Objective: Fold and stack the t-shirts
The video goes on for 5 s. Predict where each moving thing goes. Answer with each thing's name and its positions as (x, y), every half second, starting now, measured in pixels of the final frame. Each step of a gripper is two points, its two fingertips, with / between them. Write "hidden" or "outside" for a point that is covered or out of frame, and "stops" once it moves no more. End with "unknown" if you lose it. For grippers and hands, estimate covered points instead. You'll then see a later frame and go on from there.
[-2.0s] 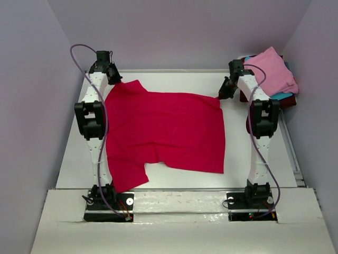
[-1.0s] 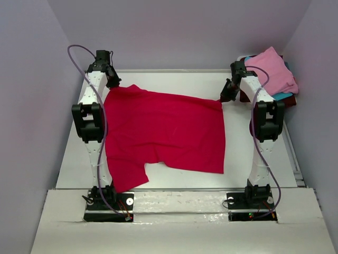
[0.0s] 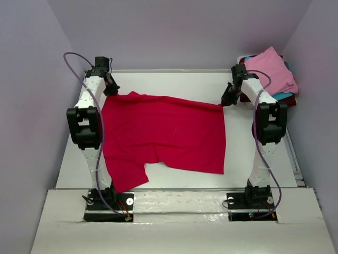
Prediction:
robot's left gripper: (115, 95)/(115, 95) (110, 99)/(110, 99) (110, 102)/(110, 102) (109, 103)/(109, 103) (110, 106)/(110, 106) (111, 107)/(111, 107) (112, 110)/(112, 110) stops
robot's right gripper: (223, 106)/(223, 106) (223, 108)/(223, 108) (226, 110)/(226, 110) (226, 113)/(226, 113) (227, 117)/(227, 117) (227, 118)/(227, 118) (228, 120)/(228, 120) (225, 121)/(230, 123) (224, 121)/(230, 123) (226, 114)/(230, 117) (226, 115)/(230, 117)

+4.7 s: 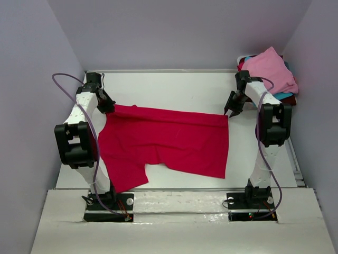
robot's left gripper: (113, 111)/(113, 111) (113, 111)/(113, 111) (114, 111)/(114, 111) (113, 111)/(113, 111) (113, 111)/(113, 111) (112, 112)/(116, 108) (116, 111)/(121, 108) (114, 104)/(119, 100) (111, 109)/(116, 106) (109, 114)/(114, 111) (108, 109)/(114, 106)
robot's right gripper: (225, 114)/(230, 117) (226, 115)/(230, 117) (226, 116)/(230, 118) (225, 117)/(229, 118) (221, 126)/(224, 127) (221, 128)/(224, 129) (221, 121)/(224, 122) (221, 120)/(224, 121) (222, 118)/(225, 119) (222, 118)/(225, 119) (221, 112)/(224, 113)

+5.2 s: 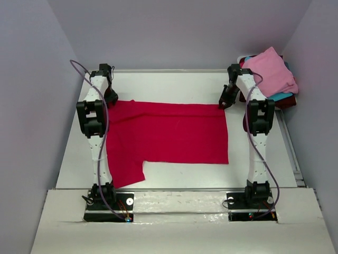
robot's left gripper: (108, 108)/(113, 105) (109, 103)/(115, 100) stops
robot's right gripper: (221, 108)/(224, 109) (219, 102)/(224, 104) (222, 101)/(227, 103) (222, 104)/(227, 106) (221, 107)/(225, 109) (222, 111)/(224, 112) (223, 112)/(224, 112) (224, 116)/(225, 116) (223, 102)/(228, 105) (221, 104)/(227, 106) (219, 107)/(224, 109)

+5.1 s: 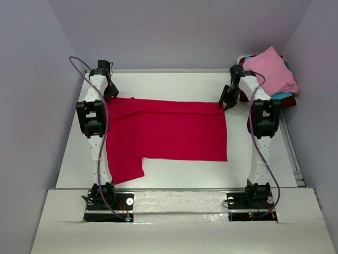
robot's right gripper: (219, 108)/(224, 110) (220, 111)/(221, 112) (222, 112)/(223, 112) (224, 119)/(224, 119) (221, 97)/(226, 99) (218, 104)/(223, 106) (217, 108)/(222, 110) (218, 110)/(221, 111) (219, 109)/(222, 110) (219, 114)/(221, 115) (221, 117)/(222, 117)

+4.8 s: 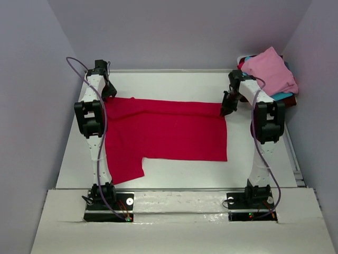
robot's left gripper: (107, 102)/(113, 98) (107, 102)/(113, 98) (107, 102)/(113, 98) (107, 102)/(113, 98) (107, 102)/(113, 98) (107, 102)/(113, 98) (105, 95)/(111, 91) (114, 101)/(121, 97) (123, 97)/(130, 94) (129, 101)/(135, 98) (133, 99)/(133, 99)
robot's right gripper: (220, 116)/(222, 116) (221, 120)/(222, 121) (220, 121)/(221, 121) (219, 111)/(221, 111) (215, 115)/(217, 115) (216, 123)/(218, 124) (216, 116)/(218, 117) (211, 108)/(213, 109) (210, 114)/(212, 115) stops

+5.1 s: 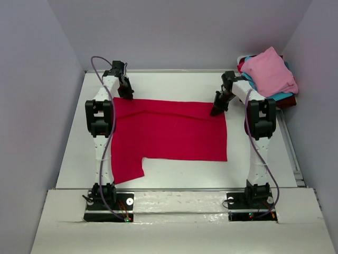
robot's left gripper: (132, 99)/(132, 99) (131, 100)/(131, 100) (132, 104)/(132, 104) (140, 119)/(140, 119) (139, 125)/(148, 122) (137, 103)/(148, 99) (123, 108)/(132, 103) (118, 112)/(126, 105) (117, 107)/(124, 100) (118, 106)/(125, 99) (120, 103)/(127, 96)
robot's right gripper: (210, 115)/(212, 116) (210, 115)/(212, 116) (210, 115)/(211, 116) (209, 115)/(211, 115) (209, 115)/(210, 115) (209, 115)/(210, 115) (209, 117)/(211, 117) (210, 116)/(211, 117) (210, 113)/(212, 113) (213, 109)/(215, 110) (213, 105)/(217, 106)

